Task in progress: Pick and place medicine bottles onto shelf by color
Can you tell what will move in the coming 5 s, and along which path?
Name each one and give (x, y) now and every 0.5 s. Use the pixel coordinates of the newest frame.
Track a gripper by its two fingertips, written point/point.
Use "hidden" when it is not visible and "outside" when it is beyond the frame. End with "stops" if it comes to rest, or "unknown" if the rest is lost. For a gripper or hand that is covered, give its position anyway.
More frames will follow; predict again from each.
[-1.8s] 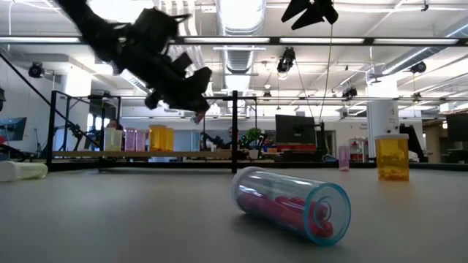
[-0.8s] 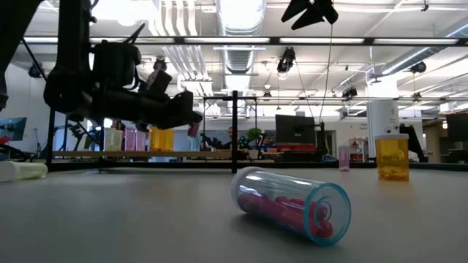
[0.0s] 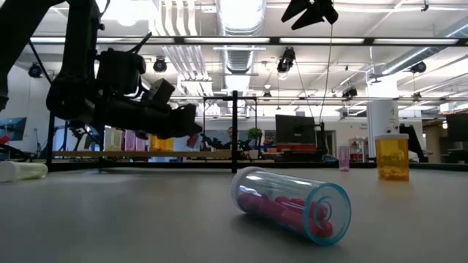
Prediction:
robot's left gripper: (195, 129)/(199, 129) (194, 128)/(199, 128) (192, 130)/(197, 130) (191, 131)/(197, 130) (189, 132)/(195, 132) (188, 134)/(194, 134) (187, 134)/(195, 133) (188, 120)/(196, 119) (193, 98)/(200, 97) (185, 88)/(192, 87) (180, 101)/(192, 100)

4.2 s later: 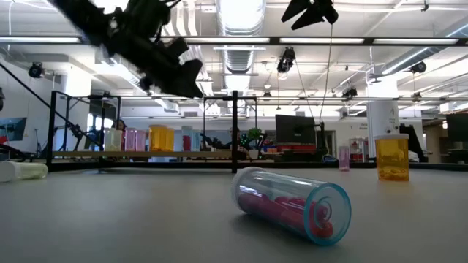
robot's left gripper: (195, 95)/(201, 95) (182, 90)/(191, 88) (181, 106)/(193, 106) (182, 117)/(194, 117) (180, 129)/(192, 129) (182, 130)/(192, 130) (183, 129)/(190, 130) (188, 127)/(195, 127) stops

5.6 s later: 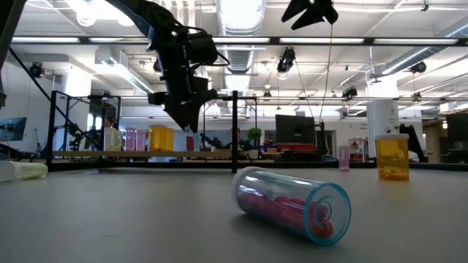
pale yellow bottle with white cap: (21, 171) (21, 171) (21, 171) (21, 171) (21, 171) (21, 171) (21, 171) (21, 171) (24, 171) (28, 170) (32, 170)
robot's left gripper: (187, 131)/(193, 131) (190, 131)/(196, 131) (189, 130)/(198, 130) (191, 106)/(201, 104) (201, 70)/(212, 66) (240, 42)/(253, 32) (257, 44)/(273, 29) (149, 74)/(167, 67) (58, 81)/(78, 83) (15, 139)/(43, 139) (14, 175)/(44, 173)

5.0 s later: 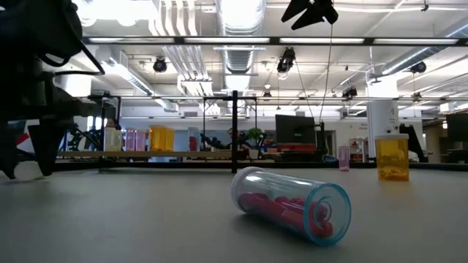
pale yellow bottle with white cap: (32, 170) (45, 170) (63, 169) (100, 166) (126, 174) (138, 174) (140, 174) (140, 174) (142, 173) (147, 173) (152, 174)
robot's left gripper: (14, 175)/(44, 173) (28, 176)/(52, 173) (54, 173)/(69, 170) (94, 175)/(108, 170) (117, 181)/(136, 176) (141, 144)/(158, 135) (161, 134)/(138, 140) (143, 155)/(116, 161) (147, 175)/(120, 180) (143, 177)/(124, 180) (147, 177)/(132, 180)

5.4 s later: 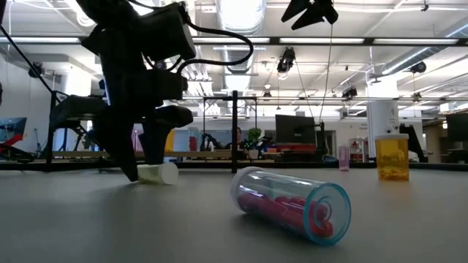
pale yellow bottle with white cap: (156, 174) (157, 174) (159, 174) (159, 174) (162, 168) (173, 149) (182, 123) (192, 98) (178, 95) (149, 107) (120, 118)
robot's left gripper: (154, 175)/(135, 179) (166, 166)/(147, 169) (171, 173)/(152, 175) (171, 181)/(150, 183) (168, 181)/(160, 182) (211, 139)/(208, 139) (229, 118)/(234, 118) (222, 94)/(228, 93) (176, 85)/(182, 82) (147, 102)/(153, 101) (119, 113)/(127, 113)

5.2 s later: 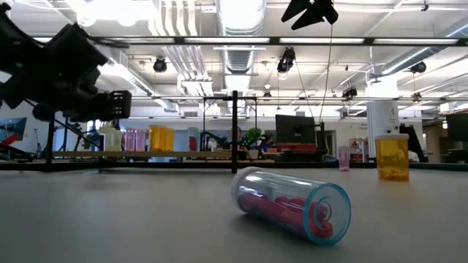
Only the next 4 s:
pale yellow bottle with white cap: (108, 123) (102, 131) (99, 135) (97, 137) stops
robot's left gripper: (109, 114)/(117, 114) (100, 121)/(108, 121) (98, 126)/(106, 126) (97, 129)/(106, 129) (96, 129)/(106, 129) (94, 131)/(104, 131) (95, 130)/(105, 130) (96, 130)/(107, 129) (95, 128)/(109, 126)

